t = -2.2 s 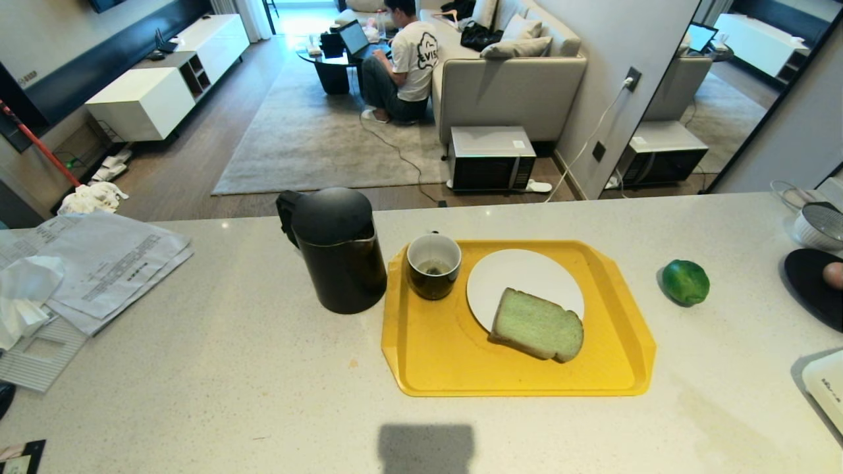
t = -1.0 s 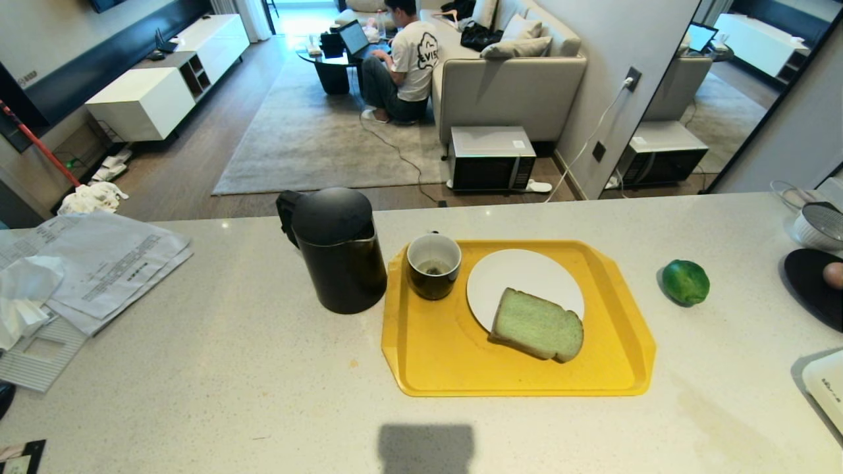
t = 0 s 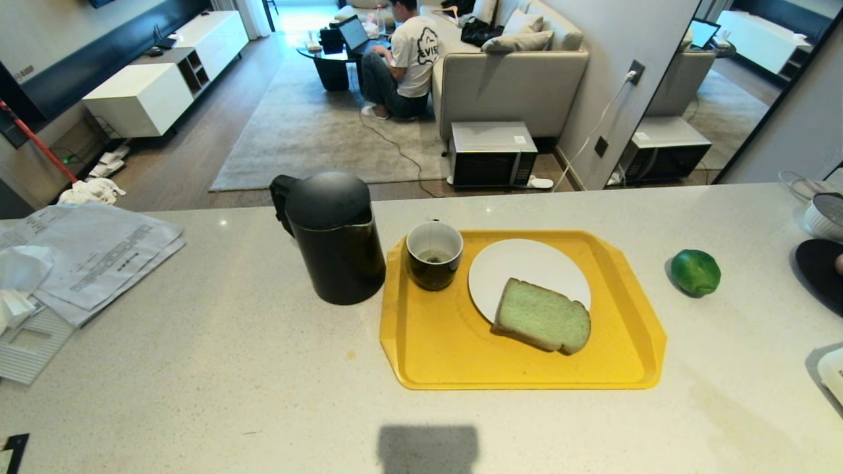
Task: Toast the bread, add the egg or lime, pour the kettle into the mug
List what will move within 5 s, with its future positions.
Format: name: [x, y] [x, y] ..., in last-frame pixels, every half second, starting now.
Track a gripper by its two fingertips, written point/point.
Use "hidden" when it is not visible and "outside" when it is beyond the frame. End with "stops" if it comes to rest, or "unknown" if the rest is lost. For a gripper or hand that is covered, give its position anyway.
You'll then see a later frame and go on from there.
robot's right gripper: outside outside outside outside outside outside outside [725, 317]/[726, 318] [653, 339]/[661, 345] [617, 323]/[645, 348] [601, 315]/[635, 346]

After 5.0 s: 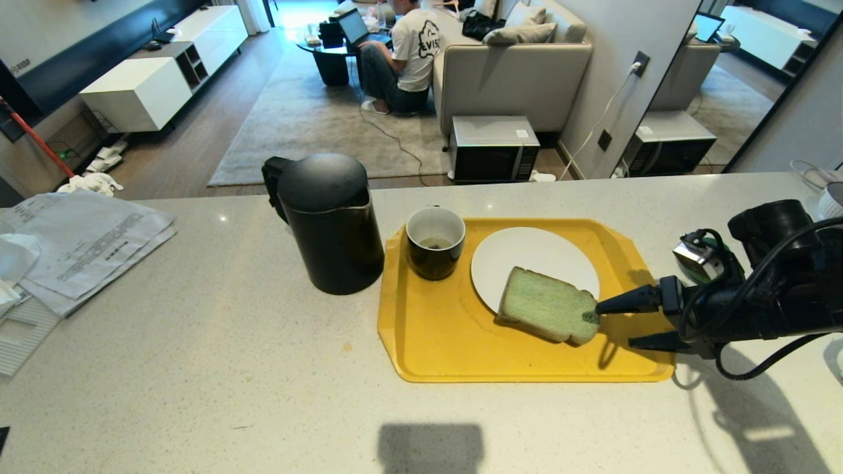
slice of green bread: [548, 307] [548, 307] [548, 307] [548, 307] [548, 307] [548, 307] [548, 307] [548, 307] [549, 304] [550, 301] [589, 280]
robot's right gripper: [601, 315]/[635, 346] [593, 304]/[630, 341] [587, 301]/[622, 343] [579, 298]/[611, 345] [577, 295]/[606, 345] [574, 291]/[601, 343] [569, 295]/[596, 346] [563, 295]/[590, 345] [573, 315]/[582, 331] [586, 320]/[587, 322] [628, 292]/[629, 294]

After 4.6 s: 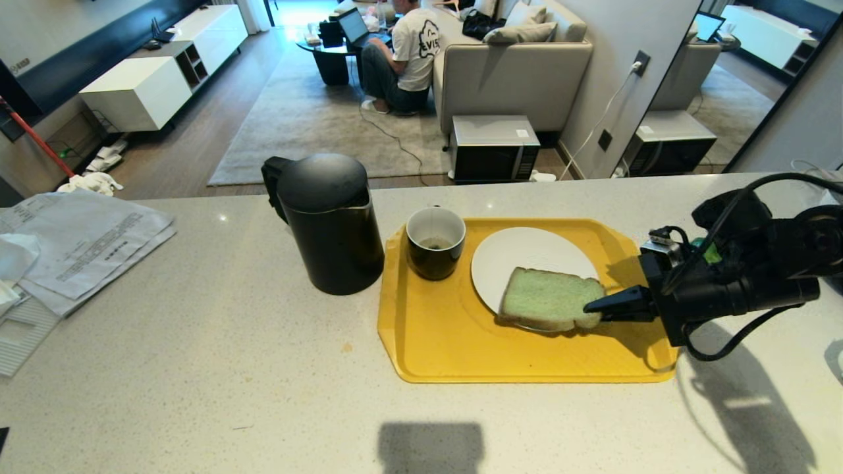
slice of green bread: [551, 300] [602, 275] [706, 259] [792, 239] [833, 227] [835, 281] [824, 282] stops
robot's right gripper: [590, 317]/[592, 319] [642, 286]/[643, 288] [755, 301]/[756, 303] outside outside outside outside outside stops

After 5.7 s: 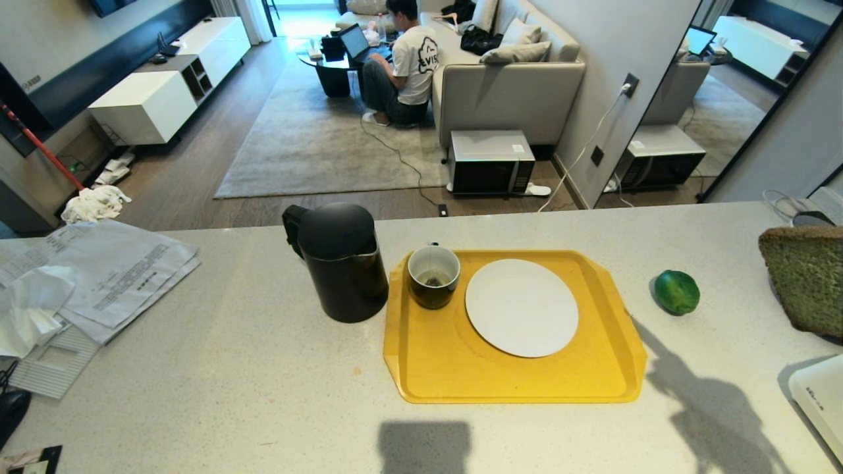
slice of green bread: [823, 279] [821, 274] [829, 273] [829, 276] [823, 282] [821, 272] [822, 252] [812, 232] [791, 212] [782, 202] [786, 204]
black toaster lever: hidden hidden [839, 367] [719, 302] [701, 289] [703, 290] [703, 290] [707, 295] [714, 307] [720, 313] [726, 313]

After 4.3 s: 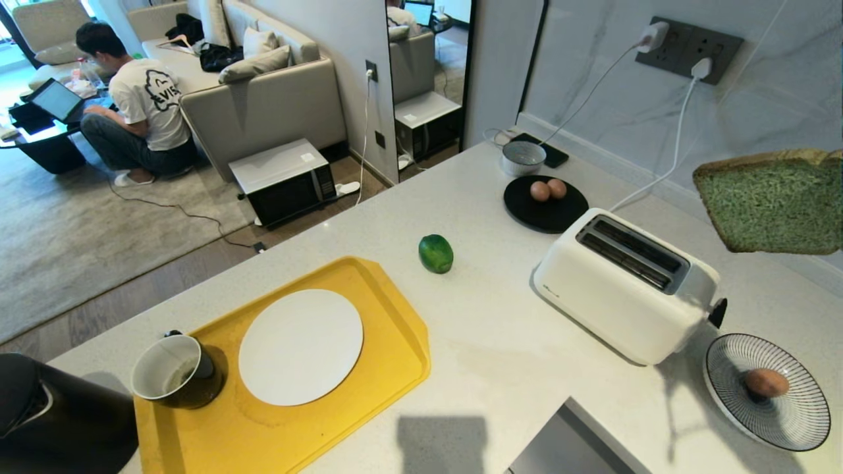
slice of green bread: [780, 201] [784, 203] [789, 205] [787, 210] [761, 210] [728, 214] [711, 220] [701, 226] [691, 231] [673, 236] [659, 238]
robot's right gripper: outside outside outside outside [838, 237]/[840, 235] [783, 230]/[786, 229] [762, 236]/[764, 234] [753, 243]/[755, 241] [737, 250]/[739, 248] [722, 258]/[741, 242] [713, 265]/[755, 230]

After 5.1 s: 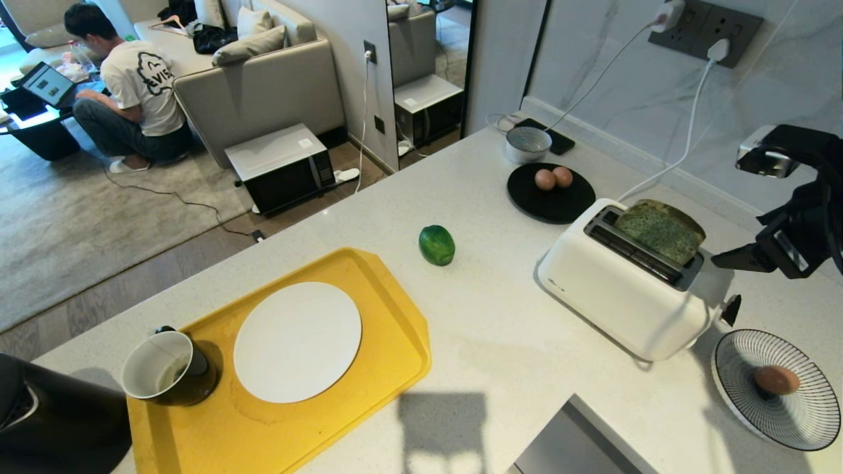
slice of green bread: [659, 238] [659, 238] [659, 238] [659, 238] [659, 238] [659, 238] [659, 238] [656, 240] [652, 246] [648, 253] [645, 256]
black toaster lever: [731, 311] [731, 311] [731, 311] [731, 311] [731, 311] [731, 311] [731, 311] [726, 313] [718, 319] [710, 324] [704, 327]
robot's right gripper: [717, 266]/[763, 227] [760, 277]/[791, 256] [798, 294]/[799, 293] [786, 303]/[788, 302] [792, 325]/[793, 325] [751, 340]/[752, 339] [735, 302]/[736, 302] [731, 310]/[732, 310] [722, 318]/[723, 318] [711, 328]/[712, 328] [702, 331]/[703, 331]

